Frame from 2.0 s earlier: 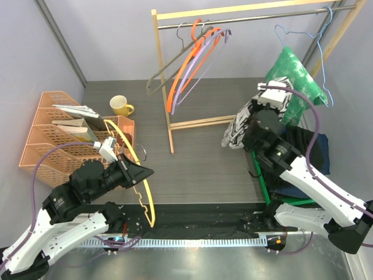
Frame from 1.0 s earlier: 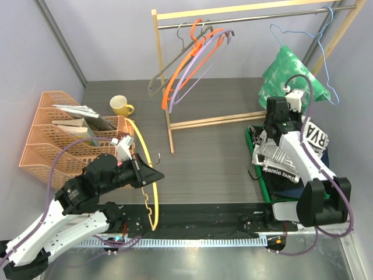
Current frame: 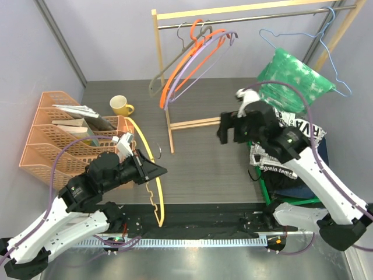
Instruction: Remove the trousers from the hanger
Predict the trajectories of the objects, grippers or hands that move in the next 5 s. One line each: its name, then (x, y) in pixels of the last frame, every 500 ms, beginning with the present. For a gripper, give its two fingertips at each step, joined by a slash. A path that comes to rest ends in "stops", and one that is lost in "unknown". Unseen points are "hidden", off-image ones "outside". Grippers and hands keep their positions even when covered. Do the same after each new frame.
yellow hanger with wavy bar: (147, 169) (142, 166) (140, 166) (136, 162) (159, 168) (199, 157) (233, 122) (241, 107) (258, 98) (250, 106) (231, 89)
robot's left gripper: (166, 169)/(166, 169) (160, 159)/(161, 159) (157, 157)/(157, 157) (153, 158)/(153, 157) (157, 166)/(163, 157) (156, 163)/(165, 160) (149, 162)/(160, 161) (150, 162)/(162, 161) (149, 163)/(161, 161) (153, 164)/(164, 163) (148, 166)/(159, 166)
robot's right gripper: (219, 134)/(240, 129) (184, 202)/(191, 184) (163, 219)/(168, 202) (161, 201)/(162, 199) (181, 200)/(183, 198) (211, 190)/(213, 189) (232, 159)/(235, 159) (229, 136)/(232, 137) (239, 123)/(241, 124) (246, 129)/(248, 131) (228, 125)/(229, 125)

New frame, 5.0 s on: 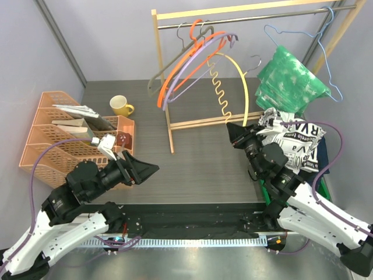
yellow hanger with wavy bar: (230, 89) (243, 79) (258, 72) (259, 62) (253, 58) (248, 54) (250, 57) (256, 64) (256, 59) (253, 58) (253, 58)
orange plastic hanger: (190, 63) (193, 63) (197, 59) (197, 60) (196, 61) (195, 62) (194, 64) (194, 67) (197, 68) (201, 66) (203, 64)
purple plastic hanger: (197, 67) (204, 63) (199, 66) (199, 67) (198, 68) (197, 70) (199, 71) (202, 72) (210, 74) (217, 71) (219, 68)
grey hanger: (180, 61) (180, 61) (180, 61) (180, 61) (180, 61) (180, 61) (180, 62) (180, 64) (184, 65) (187, 63) (189, 61)
robot's left gripper: (148, 166)/(159, 166) (149, 167)/(160, 165) (153, 166)/(165, 164) (153, 166)/(165, 164) (153, 166)/(164, 163) (153, 165)/(164, 163) (154, 164)/(165, 162) (155, 165)/(166, 165) (151, 167)/(163, 171) (153, 170)/(165, 177) (157, 174)/(169, 185)
robot's right gripper: (229, 123)/(231, 124) (239, 112)/(241, 112) (253, 108)/(256, 108) (256, 98)/(258, 98) (259, 91)/(261, 92) (249, 91)/(252, 91) (245, 94)/(255, 94) (274, 112)/(296, 120) (315, 92)/(339, 107) (323, 63)/(350, 73) (309, 70)/(321, 72)

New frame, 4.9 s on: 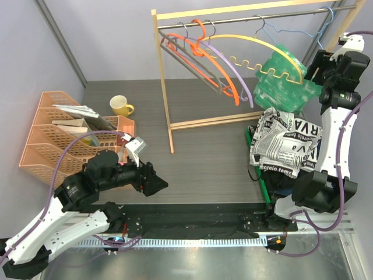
newspaper-print trousers: (286, 142) (286, 142) (286, 142) (286, 142) (286, 142) (285, 145) (284, 150) (283, 156) (281, 165) (278, 168) (269, 169)
yellow hanger with wavy bar: (254, 57) (251, 60) (254, 62) (253, 62) (250, 65) (251, 66) (248, 69) (247, 68) (247, 69) (246, 66) (242, 63)
blue wire hanger: (304, 54) (307, 54) (314, 51) (312, 45) (307, 46) (302, 61) (317, 70) (322, 82) (333, 94) (328, 82) (308, 92)
green tie-dye trousers: (287, 82) (286, 82) (292, 79) (292, 72) (284, 75) (275, 89) (283, 101) (281, 114) (284, 129) (288, 126) (273, 146)
orange plastic hanger: (203, 65) (202, 61) (205, 61) (205, 62) (204, 64) (204, 66) (201, 68) (199, 68) (196, 69) (193, 68) (191, 66)
purple plastic hanger: (219, 69) (220, 66) (224, 65) (222, 67) (219, 69) (216, 70) (213, 72) (212, 73) (208, 74) (205, 72) (202, 70)
grey hanger: (190, 61) (186, 59) (187, 59) (187, 60) (188, 61) (187, 63) (185, 64) (186, 65) (184, 65) (182, 64) (180, 63)
robot's left gripper: (157, 173)/(168, 184) (159, 174)/(170, 185) (160, 175)/(172, 182) (162, 172)/(175, 177) (167, 161)/(183, 166) (167, 157)/(182, 162) (167, 161)/(180, 166) (169, 161)/(180, 167) (168, 161)/(179, 167) (169, 161)/(181, 167) (172, 161)/(183, 168)
robot's right gripper: (309, 68)/(328, 72) (303, 66)/(308, 67) (298, 57)/(298, 57) (290, 52)/(291, 52) (288, 51)/(289, 51) (287, 69)/(287, 68) (299, 80)/(299, 80) (300, 97)/(300, 97) (309, 97)/(310, 97) (312, 79)/(312, 79) (288, 95)/(288, 95)

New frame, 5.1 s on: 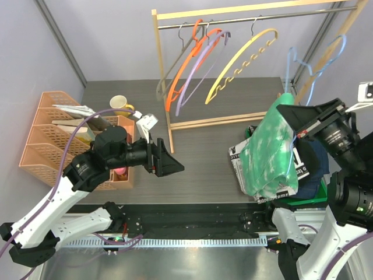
newspaper-print trousers: (268, 169) (262, 168) (259, 164) (257, 165) (256, 167) (256, 169) (256, 170) (256, 171) (251, 170) (259, 162) (277, 145)
yellow hanger with wavy bar: (241, 63) (244, 63) (242, 62) (244, 65) (244, 65) (245, 66) (246, 68) (247, 69) (247, 68) (249, 68) (251, 68)
blue wire hanger: (303, 96) (264, 134) (242, 151) (231, 157) (214, 165) (199, 168) (183, 171) (169, 174) (165, 174) (162, 174) (158, 174)
green tie-dye trousers: (269, 152) (257, 177) (244, 187) (240, 189) (233, 192) (219, 193) (204, 195) (191, 197) (189, 198) (185, 198) (180, 199)
robot's left gripper: (173, 160)/(184, 167) (189, 157)/(195, 158) (206, 172)/(214, 171) (217, 150)/(226, 145) (217, 151)/(222, 148) (191, 156)/(191, 155) (171, 157)/(171, 157) (171, 159)/(171, 159) (168, 160)/(168, 160) (166, 160)/(166, 160) (162, 161)/(162, 161)
robot's right gripper: (280, 104)/(280, 104) (248, 139)/(248, 140) (233, 159)/(234, 159) (220, 167)/(220, 167) (201, 177)/(202, 177) (195, 180)/(205, 176) (231, 150)/(254, 153) (256, 139)/(279, 144) (257, 150)/(265, 152) (271, 141)/(272, 141) (300, 125)/(301, 125)

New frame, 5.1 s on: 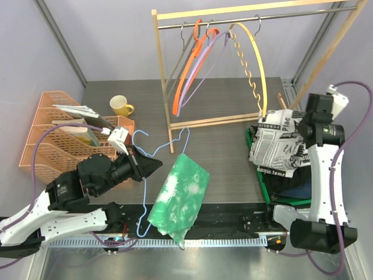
newspaper-print trousers: (280, 142) (282, 150) (286, 150) stops
yellow hanger with wavy bar: (251, 68) (252, 68) (249, 68) (245, 67) (245, 65) (245, 63) (244, 65) (245, 67) (249, 68) (253, 67) (253, 65)
blue wire hanger: (157, 174) (153, 175) (154, 174) (154, 171) (151, 168) (149, 165) stops
green tie-dye trousers: (180, 199) (173, 199) (173, 197) (172, 193) (170, 186) (168, 179) (166, 172) (167, 165) (169, 161) (171, 161) (172, 164)
robot's left gripper: (161, 161)/(161, 161) (157, 162)/(157, 162) (158, 159)/(159, 159) (157, 153)/(158, 153) (152, 147)/(152, 147) (147, 147)/(147, 147) (148, 145)/(148, 145) (149, 144)/(150, 144) (150, 144)/(151, 144) (143, 144)/(143, 144) (145, 143)/(146, 143)
robot's right gripper: (308, 130)/(308, 130) (307, 149)/(319, 159) (289, 117)/(308, 127) (227, 168)/(245, 169) (182, 217)/(199, 201) (158, 217)/(175, 195) (155, 201)/(169, 184) (162, 187)/(170, 179) (169, 174)/(170, 173) (169, 174)/(170, 173) (180, 178)/(181, 177)

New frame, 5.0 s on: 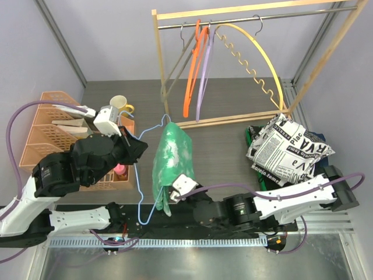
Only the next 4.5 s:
yellow hanger with wavy bar: (253, 65) (252, 66) (252, 66) (252, 67) (251, 68) (252, 68) (253, 69) (253, 70) (250, 70) (246, 71)
blue wire hanger: (149, 164) (152, 165) (151, 164) (153, 163) (152, 163) (149, 162) (152, 168) (154, 174) (153, 175) (151, 175)
green tie-dye trousers: (173, 164) (170, 168) (165, 165) (171, 160) (172, 158) (167, 160) (178, 156) (189, 151) (205, 151) (221, 152)
orange plastic hanger: (195, 68) (195, 68) (195, 68) (195, 68) (196, 68) (195, 68) (200, 68) (205, 69) (210, 69) (216, 68)
purple plastic hanger: (205, 73) (204, 73) (204, 73) (204, 73) (204, 72) (204, 72) (209, 71) (214, 70) (218, 70) (222, 70)
robot's left gripper: (145, 143)/(145, 143) (156, 145)/(156, 145) (156, 144)/(156, 144) (157, 143)/(158, 143) (158, 144)/(158, 144) (153, 144)/(154, 144) (165, 154)/(166, 154) (157, 161)/(158, 161) (151, 162)/(152, 162) (151, 161)/(151, 161)
robot's right gripper: (179, 179)/(180, 178) (172, 184)/(176, 180) (164, 184)/(179, 171) (170, 169)/(183, 161) (168, 163)/(169, 163) (171, 149)/(173, 148) (179, 150)/(180, 149) (193, 123)/(195, 122) (217, 141)/(218, 140) (238, 138)/(239, 138)

